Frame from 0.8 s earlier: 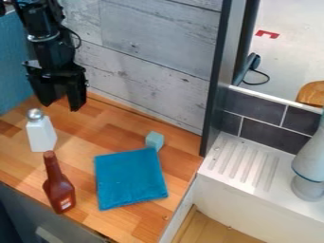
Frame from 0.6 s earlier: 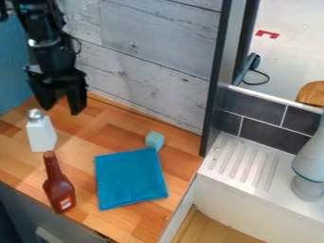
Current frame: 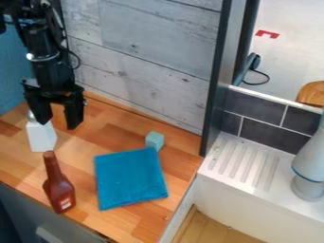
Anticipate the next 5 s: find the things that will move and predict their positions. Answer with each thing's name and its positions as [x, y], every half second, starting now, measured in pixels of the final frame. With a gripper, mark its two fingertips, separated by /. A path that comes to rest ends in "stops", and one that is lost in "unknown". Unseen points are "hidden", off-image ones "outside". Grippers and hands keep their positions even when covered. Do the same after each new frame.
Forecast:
red ketchup bottle: [58, 186] [58, 186] [58, 186] [58, 186] [56, 186] [54, 185] [63, 147] [77, 104] [75, 82] [73, 88] [71, 92]
black robot gripper: [44, 124]/[71, 129] [46, 131]/[77, 141] [36, 142]/[68, 153] [27, 152]/[60, 164] [31, 160]/[54, 169] [36, 166]/[50, 171] [44, 126]/[57, 130] [58, 80]/[70, 83] [57, 58]/[69, 61] [57, 66]/[70, 68] [56, 73]/[69, 75]

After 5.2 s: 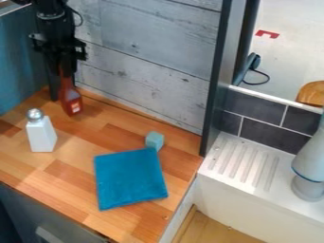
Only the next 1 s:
red ketchup bottle: [69, 93] [66, 99] [65, 100]
black robot gripper: [55, 75]/[68, 77] [53, 82]/[65, 84] [48, 83]/[73, 88]

